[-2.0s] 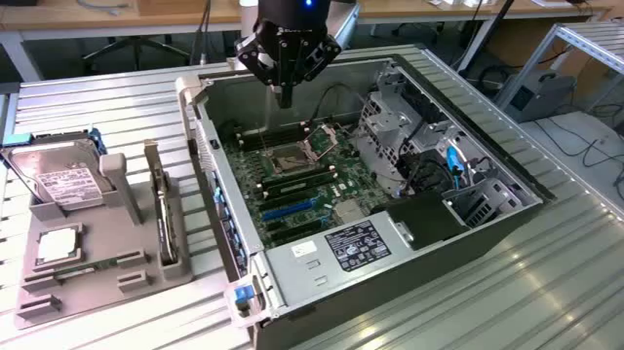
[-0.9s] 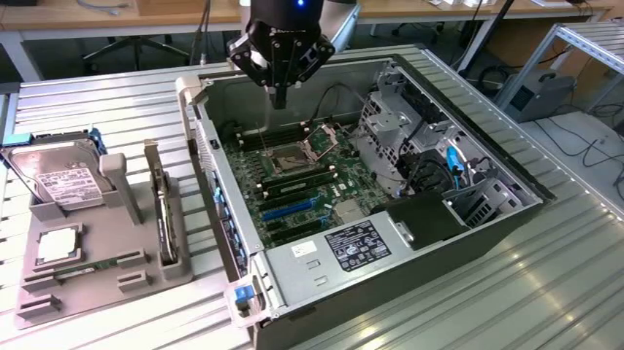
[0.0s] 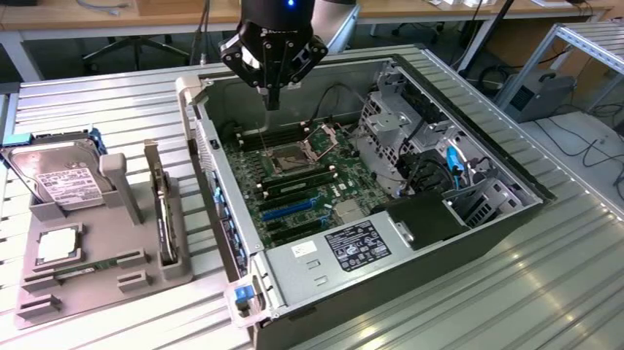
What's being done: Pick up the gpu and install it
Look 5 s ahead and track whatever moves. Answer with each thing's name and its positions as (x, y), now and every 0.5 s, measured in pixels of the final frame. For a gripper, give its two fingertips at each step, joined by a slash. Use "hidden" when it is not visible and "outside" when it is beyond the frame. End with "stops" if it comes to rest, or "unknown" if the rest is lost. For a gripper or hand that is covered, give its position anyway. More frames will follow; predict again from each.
gripper: (272, 105)/(271, 105) (269, 106)/(269, 106) (266, 106)/(265, 106) (261, 107)/(260, 107) (256, 108)/(256, 108) (253, 108)/(253, 108) (250, 109)/(250, 109) (248, 109)/(248, 109) (246, 109)/(246, 109) stops

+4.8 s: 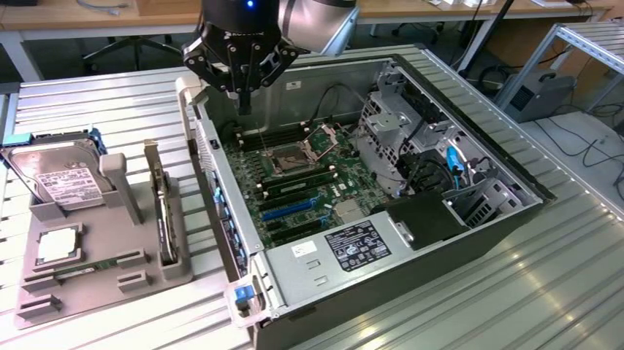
gripper: (243, 110)/(243, 110) (241, 110)/(241, 110) (239, 111)/(239, 111) (237, 111)/(236, 111) (235, 111)/(234, 111) (233, 112)/(232, 112) (230, 112)/(230, 112) (227, 113)/(227, 113) (224, 113)/(224, 113) (222, 113)/(221, 114) (219, 114)/(218, 114)

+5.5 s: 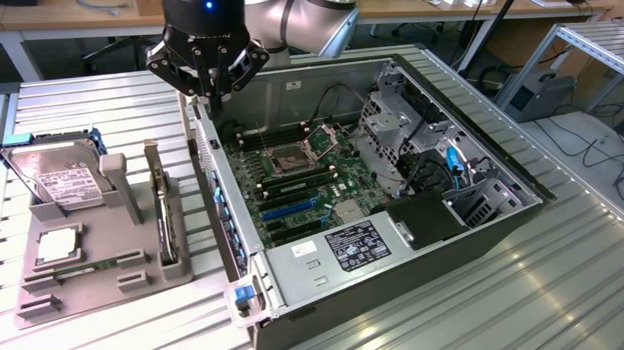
gripper: (217, 114)/(216, 114) (214, 115)/(214, 115) (211, 115)/(211, 115) (209, 116)/(209, 116) (207, 116)/(207, 116) (205, 116)/(205, 116) (201, 117)/(201, 117) (197, 118)/(197, 118) (193, 118)/(193, 119) (190, 119)/(189, 119) (188, 119)/(187, 119)

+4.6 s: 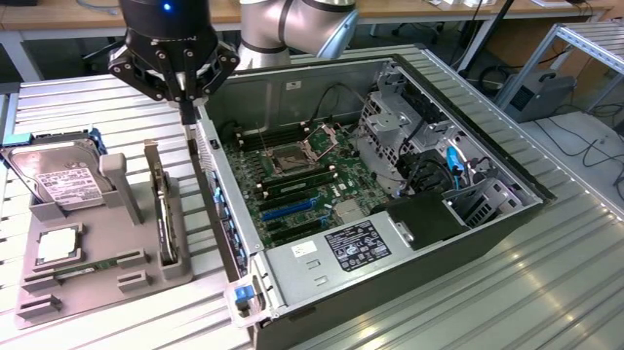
gripper: (190, 119)/(189, 119) (187, 119)/(187, 120) (185, 120)/(184, 120) (182, 120)/(182, 120) (179, 121)/(178, 121) (176, 121)/(176, 121) (173, 122)/(173, 122) (170, 122)/(170, 123) (168, 123)/(167, 123) (165, 123)/(165, 123) (162, 124)/(162, 124)

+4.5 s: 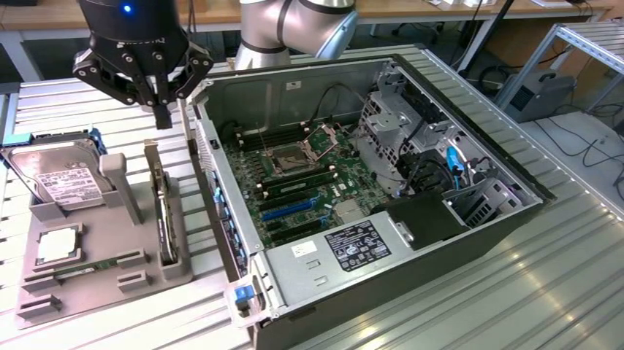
gripper: (165, 123)/(165, 123) (162, 124)/(162, 124) (159, 124)/(159, 124) (156, 125)/(155, 125) (152, 126)/(152, 126) (149, 126)/(149, 126) (149, 126)/(148, 126) (149, 128)/(149, 128) stops

